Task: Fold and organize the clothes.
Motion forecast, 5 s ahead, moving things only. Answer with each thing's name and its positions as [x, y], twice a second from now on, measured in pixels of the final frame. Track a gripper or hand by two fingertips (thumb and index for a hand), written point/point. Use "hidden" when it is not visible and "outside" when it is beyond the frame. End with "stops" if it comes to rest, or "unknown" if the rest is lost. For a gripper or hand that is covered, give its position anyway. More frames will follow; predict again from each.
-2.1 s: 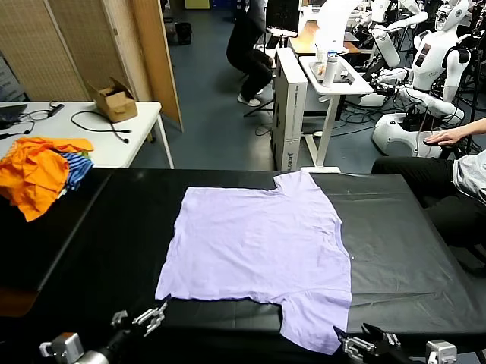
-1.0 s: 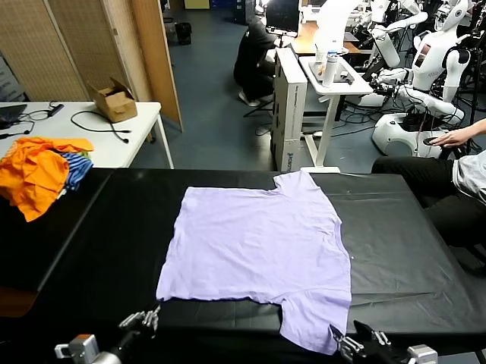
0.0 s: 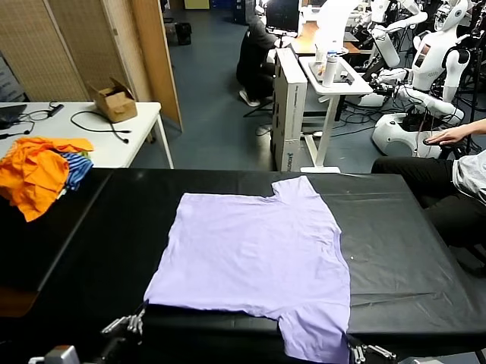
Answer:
lavender T-shirt: [257, 262] [258, 242] [258, 234] [257, 232] [257, 232] [257, 232] [254, 237] [246, 248] [240, 260] [238, 264] [238, 264]
robot's left gripper: [150, 290]/[153, 289] [158, 256]/[161, 255] [168, 244]/[170, 244] [164, 243]/[168, 243] [145, 259]/[174, 258] [149, 266]/[177, 264] [161, 267]/[164, 267] [141, 287]/[144, 286] [134, 307]/[138, 306] [114, 293]/[148, 288] [135, 237]/[163, 234]
robot's right gripper: [340, 279]/[337, 279] [338, 249]/[335, 249] [332, 237]/[329, 237] [338, 243]/[322, 246] [352, 269]/[322, 275] [341, 275]/[328, 278] [333, 282]/[330, 282] [328, 314]/[325, 315] [336, 321]/[319, 328] [344, 271]/[312, 281] [342, 218]/[315, 222]

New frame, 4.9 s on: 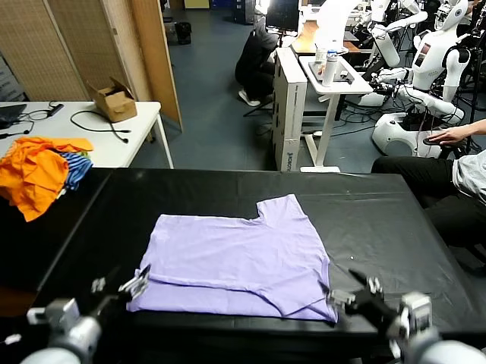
lavender T-shirt: [238, 264] [238, 264] [238, 264] [238, 264] [238, 264] [238, 263] [238, 262] [237, 262] [238, 271] [238, 278] [237, 283]
seated person's hand: [441, 143]/[428, 140] [437, 143]/[424, 140] [428, 146]/[421, 141] [427, 146]/[421, 142] outside outside outside outside outside outside outside
robot's left gripper: [130, 246]/[160, 243] [151, 217]/[176, 214] [153, 215]/[177, 212] [152, 216]/[177, 213] [155, 215]/[172, 213] [163, 214]/[165, 214] [158, 212]/[160, 211] [154, 218]/[157, 218] [153, 238]/[156, 238] [150, 256]/[153, 256] [145, 264]/[149, 264]
robot's right gripper: [346, 225]/[318, 230] [327, 208]/[302, 212] [319, 209]/[295, 213] [312, 207]/[289, 213] [305, 211]/[295, 213] [302, 213]/[300, 213] [310, 205]/[308, 206] [317, 220]/[315, 221] [316, 251]/[313, 252] [319, 291]/[316, 292] [318, 292]/[304, 298]

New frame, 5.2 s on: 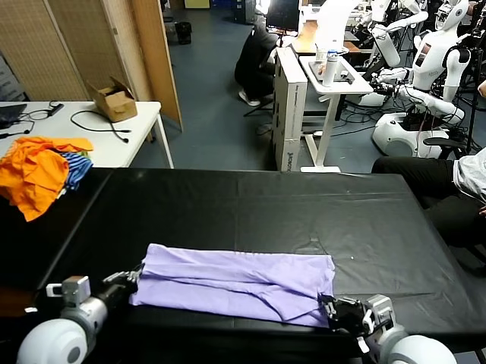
lavender T-shirt: [236, 285] [236, 285] [236, 285] [236, 285] [236, 284] [233, 276] [228, 270] [228, 270] [227, 270] [227, 270] [208, 267]
robot's left gripper: [134, 267]/[152, 266] [124, 241]/[153, 239] [136, 246]/[164, 243] [143, 248]/[168, 246] [155, 245]/[158, 245] [146, 242]/[149, 242] [126, 243]/[154, 239] [123, 258]/[150, 252] [130, 266]/[153, 260] [140, 265]/[143, 264] [85, 246]/[90, 246]
robot's right gripper: [327, 285]/[298, 297] [346, 249]/[316, 252] [345, 252]/[317, 252] [340, 257]/[318, 257] [323, 248]/[321, 248] [315, 237]/[306, 238] [334, 238]/[306, 243] [337, 245]/[309, 250] [335, 245]/[307, 251] [335, 245]/[306, 251] [333, 250]/[304, 256]

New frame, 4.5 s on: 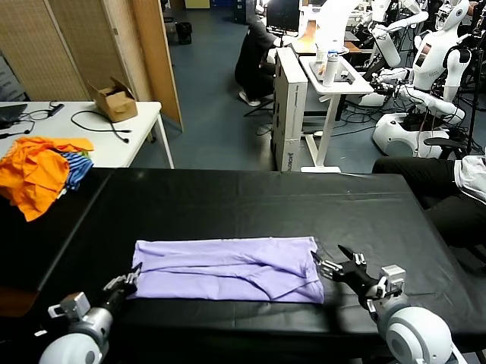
lavender T-shirt: [227, 270] [208, 267] [195, 264] [206, 265] [207, 266] [207, 266] [208, 267] [212, 269] [216, 270] stops
robot's left gripper: [140, 265]/[143, 264] [85, 246]/[90, 246] [146, 241]/[150, 240] [209, 244]/[213, 244] [224, 246]/[228, 246] [227, 249]/[248, 249] [186, 232]/[216, 233] [178, 239]/[209, 240] [176, 240]/[206, 240] [171, 244]/[200, 243] [166, 250]/[192, 245]
robot's right gripper: [335, 245]/[306, 251] [333, 250]/[304, 256] [336, 257]/[307, 262] [334, 265]/[305, 269] [331, 267]/[302, 272] [314, 264]/[286, 271] [268, 262]/[242, 274] [243, 276]/[224, 285] [242, 282]/[240, 283] [263, 276]/[242, 285] [284, 265]/[256, 274]

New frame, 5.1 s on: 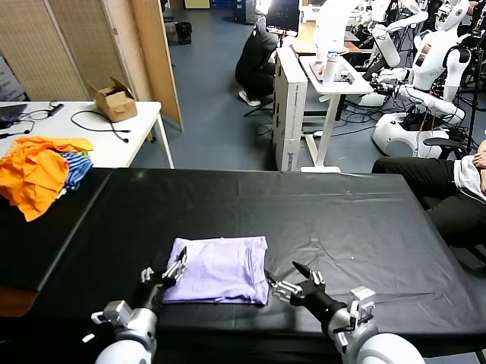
lavender T-shirt: [217, 271] [217, 271] [219, 271] [219, 271] [221, 271] [215, 270] [194, 265] [170, 255] [145, 245] [202, 267] [202, 267]
robot's left gripper: [165, 252]/[190, 246] [161, 261]/[185, 253] [164, 265]/[186, 256] [166, 265]/[184, 258] [170, 264]/[187, 258] [180, 263]/[183, 261] [148, 252]/[150, 251] [70, 225]/[74, 225] [142, 231]/[145, 230] [227, 248]/[234, 248] [204, 236]/[234, 240]
robot's right gripper: [287, 264]/[259, 272] [290, 263]/[261, 271] [289, 263]/[260, 271] [288, 262]/[259, 269] [287, 261]/[259, 269] [286, 260]/[258, 268] [290, 260]/[261, 268] [287, 263]/[259, 270] [289, 266]/[261, 273] [290, 266]/[262, 272] [277, 273]/[251, 276]

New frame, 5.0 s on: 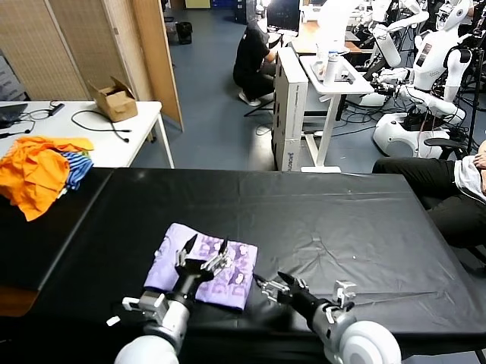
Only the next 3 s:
lavender T-shirt: [202, 267] [203, 267] [210, 266] [229, 265] [235, 265] stops
robot's left gripper: [204, 236]/[234, 240] [190, 234]/[221, 236] [177, 232]/[208, 233] [168, 232]/[199, 231] [164, 235]/[195, 234] [143, 253]/[176, 251] [137, 277]/[171, 273]
robot's right gripper: [277, 273]/[251, 276] [259, 273]/[243, 273] [249, 274]/[247, 274] [280, 265]/[277, 266] [307, 255]/[281, 260] [330, 251]/[297, 260] [345, 289]/[310, 295]

